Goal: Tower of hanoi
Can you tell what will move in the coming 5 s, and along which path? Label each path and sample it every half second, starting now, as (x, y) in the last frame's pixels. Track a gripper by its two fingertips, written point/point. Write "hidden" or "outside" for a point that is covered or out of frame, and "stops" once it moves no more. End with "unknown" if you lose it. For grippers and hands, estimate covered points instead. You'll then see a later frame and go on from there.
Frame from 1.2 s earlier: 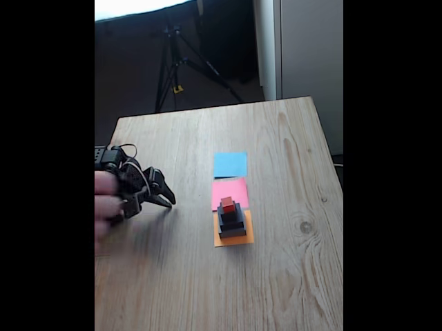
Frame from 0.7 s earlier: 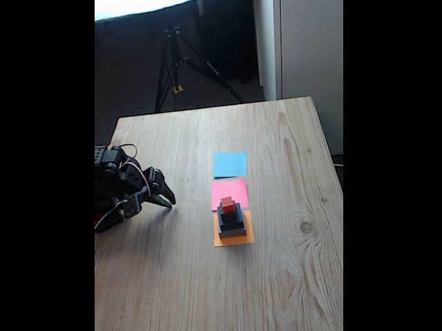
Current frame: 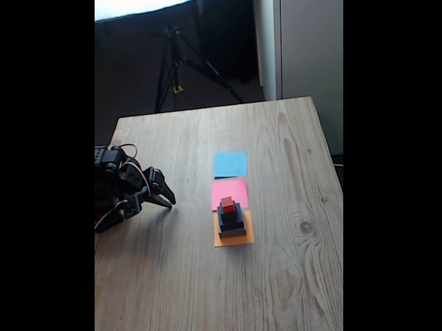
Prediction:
black robot gripper: (171, 206)/(175, 203) (171, 206)/(175, 203) (171, 206)/(175, 203) (171, 206)/(175, 203) (171, 206)/(175, 203) (171, 206)/(175, 203) (171, 206)/(175, 203) (171, 206)/(175, 203) (172, 206)/(175, 203) (179, 195)/(183, 190) (189, 179)/(196, 167)

